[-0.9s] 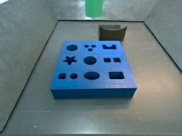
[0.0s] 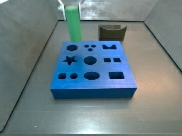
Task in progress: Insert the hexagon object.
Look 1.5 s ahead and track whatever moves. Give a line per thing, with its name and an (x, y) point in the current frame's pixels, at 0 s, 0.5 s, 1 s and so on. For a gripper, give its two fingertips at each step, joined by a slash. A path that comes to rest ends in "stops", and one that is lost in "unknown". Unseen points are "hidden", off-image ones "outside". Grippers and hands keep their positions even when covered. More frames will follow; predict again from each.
green hexagonal peg: (74, 24) (71, 33) (71, 35) (75, 45)
robot gripper: (65, 21)/(80, 19) (63, 30)/(77, 29) (63, 32)/(77, 31) (69, 42)/(81, 42)

